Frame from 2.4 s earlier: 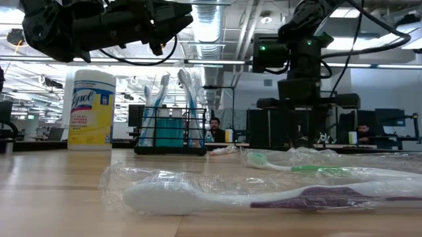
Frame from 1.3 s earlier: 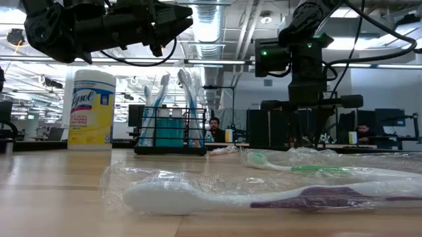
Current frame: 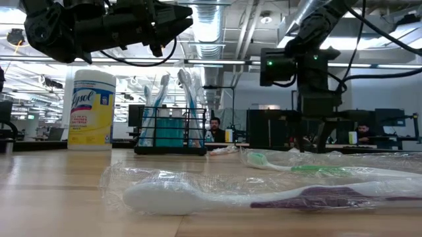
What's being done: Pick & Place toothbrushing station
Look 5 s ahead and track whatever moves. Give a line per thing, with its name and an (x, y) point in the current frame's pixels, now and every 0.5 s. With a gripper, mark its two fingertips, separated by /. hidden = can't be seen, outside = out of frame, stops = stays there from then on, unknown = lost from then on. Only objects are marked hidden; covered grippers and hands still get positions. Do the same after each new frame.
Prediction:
wrapped green and white toothbrush: (310, 153) (310, 153) (309, 153) (298, 143) (285, 122) (263, 87) (241, 62) (223, 50) (215, 49) (208, 51) (203, 62)
robot's right gripper: (317, 160)/(304, 159) (309, 160)/(308, 160) (308, 160)/(307, 160) (291, 146)/(291, 146) (282, 131)/(282, 131) (257, 76)/(257, 76) (235, 47)/(235, 47) (222, 36)/(222, 36) (222, 31)/(222, 31) (213, 36)/(213, 36) (208, 49)/(208, 49)

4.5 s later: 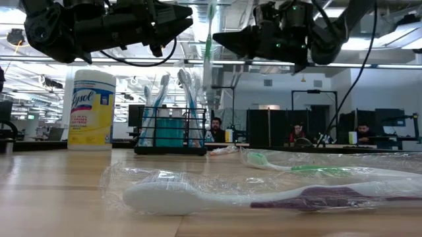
wrapped green and white toothbrush: (208, 51) (203, 62) (204, 67) (204, 68) (203, 72) (202, 83) (200, 93) (201, 100) (200, 106) stops
robot's right gripper: (213, 36)/(213, 36) (208, 49)/(208, 49) (209, 54)/(209, 54) (209, 56)/(209, 56) (208, 59)/(208, 59) (204, 72)/(204, 72) (203, 79)/(203, 79) (205, 87)/(205, 87) (204, 97)/(204, 97) (203, 103)/(203, 103) (204, 103)/(204, 103)

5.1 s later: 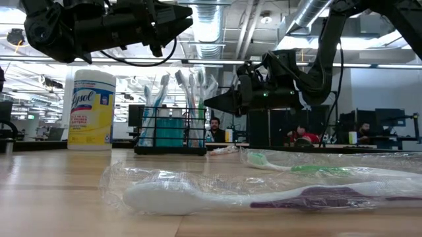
robot's right gripper: (204, 103)/(204, 103) (204, 98)/(204, 100) (204, 91)/(204, 96) (209, 94)/(208, 99) (228, 107)/(226, 112) (243, 115)/(241, 122) (271, 125)/(266, 134) (301, 125)/(293, 137) (312, 134)/(306, 146) (326, 135)/(321, 148) (344, 151)/(338, 163)

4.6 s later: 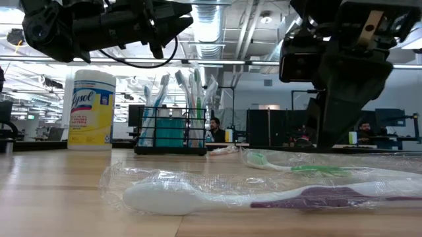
wrapped green and white toothbrush: (336, 167) (333, 168) (330, 169) (324, 169) (311, 146) (277, 86) (244, 43) (228, 26) (222, 22) stops
robot's left gripper: (194, 18)/(192, 8) (194, 19)/(192, 8) (194, 21)/(193, 10) (194, 21)/(193, 10) (194, 22)/(193, 11) (194, 22)/(193, 12) (194, 22)/(193, 12) (194, 22)/(193, 12) (194, 18)/(192, 7) (212, 12)/(211, 0) (212, 10)/outside
robot's right gripper: (329, 135)/(323, 149) (349, 162)/(342, 173) (348, 166)/(341, 178) (347, 171)/(347, 171) (328, 149)/(328, 149) (284, 86)/(284, 86) (257, 45)/(257, 45) (237, 32)/(237, 32) (230, 27)/(230, 27) stops

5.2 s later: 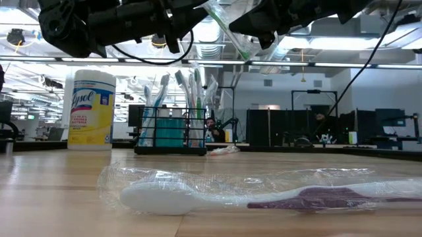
wrapped green and white toothbrush: (222, 21) (222, 22) (221, 19) (200, 28) (179, 37) (162, 44) (152, 53) (147, 65) (147, 76) (148, 87) (151, 97)
robot's left gripper: (211, 9)/outside (211, 2)/(210, 1) outside (196, 7)/(196, 6) (176, 15)/(176, 15) (162, 25)/(162, 25) (152, 35)/(152, 35) (148, 45)/(148, 44) (149, 52)/(149, 52) (153, 67)/(153, 67) (158, 77)/(158, 76)
robot's right gripper: (230, 28)/(230, 28) (230, 28)/(230, 28) (230, 26)/(229, 30) (231, 25)/(229, 32) (231, 25)/(229, 32) (231, 25)/(229, 32) (231, 25)/(229, 33) (231, 26)/(229, 33) (229, 29)/(227, 36) (227, 35)/(225, 41) (227, 35)/(225, 41)

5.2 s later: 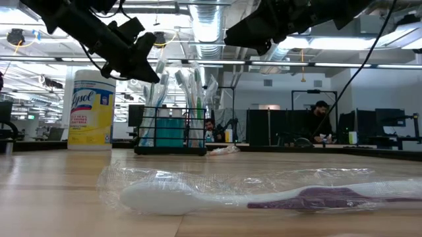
wrapped green and white toothbrush: (152, 100) (153, 105) (148, 108) stops
robot's left gripper: (158, 81)/(159, 81) (159, 87)/(159, 87) (150, 95)/(151, 95) (149, 98)/(152, 97) (150, 93)/(154, 91) (150, 86)/(154, 83) (149, 76)/(153, 73) (141, 84)/(145, 82) (143, 74)/(145, 71) (143, 70)/(143, 67) (143, 69)/(144, 65)
robot's right gripper: (227, 35)/(225, 41) (227, 35)/(225, 42) (227, 35)/(225, 42) (227, 35)/(225, 42) (227, 35)/(225, 42) (227, 35)/(225, 42) (227, 35)/(225, 42) (227, 35)/(225, 42) (227, 35)/(225, 42) (241, 39)/(238, 48) (274, 24)/(264, 38)

